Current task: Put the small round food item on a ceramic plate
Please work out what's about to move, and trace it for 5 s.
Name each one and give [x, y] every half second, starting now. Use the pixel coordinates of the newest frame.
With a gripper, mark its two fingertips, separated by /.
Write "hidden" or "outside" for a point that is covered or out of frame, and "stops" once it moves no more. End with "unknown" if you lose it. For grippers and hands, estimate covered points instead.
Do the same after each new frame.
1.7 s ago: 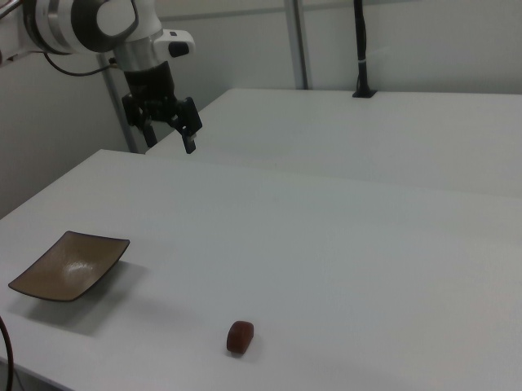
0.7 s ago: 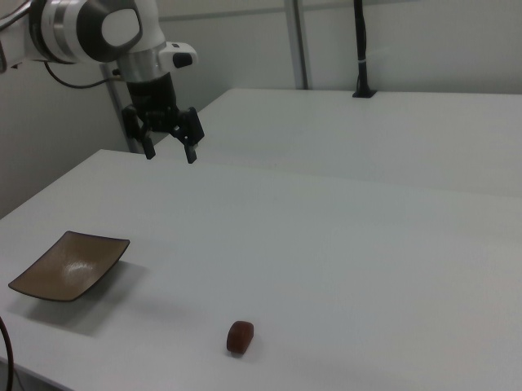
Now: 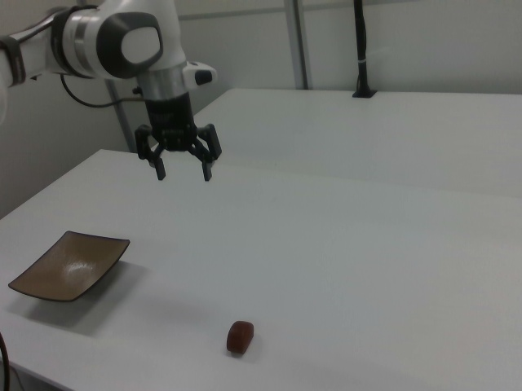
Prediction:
small brown food item: [240, 337] [240, 337] [240, 337] [240, 337] [240, 337] [240, 337] [240, 337] [240, 338] [236, 331] [207, 285] [178, 238]
gripper: [207, 180]/[164, 179] [224, 216]/[183, 212] [239, 251]/[198, 246] [243, 281]/[202, 277] [251, 312]/[210, 309] [257, 329]/[216, 326] [259, 335]/[219, 332] [252, 340]/[230, 338] [245, 340]/[238, 340] [239, 321]/[232, 321] [195, 248]/[187, 248]

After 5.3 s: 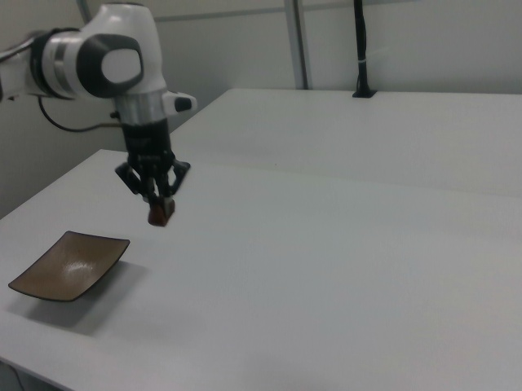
small brown food item: [162, 212] [123, 212] [85, 213] [74, 232] [74, 248] [74, 257] [74, 266] stops
gripper: [166, 215]/[157, 215] [126, 203]/[117, 204] [85, 211]/[77, 211] [75, 233]/[68, 232] [73, 258]/[66, 257] [76, 269]/[68, 268] [86, 266]/[57, 261] [93, 249]/[63, 244] [126, 195]/[98, 186] [148, 180]/[121, 167] [175, 164]/[141, 156]

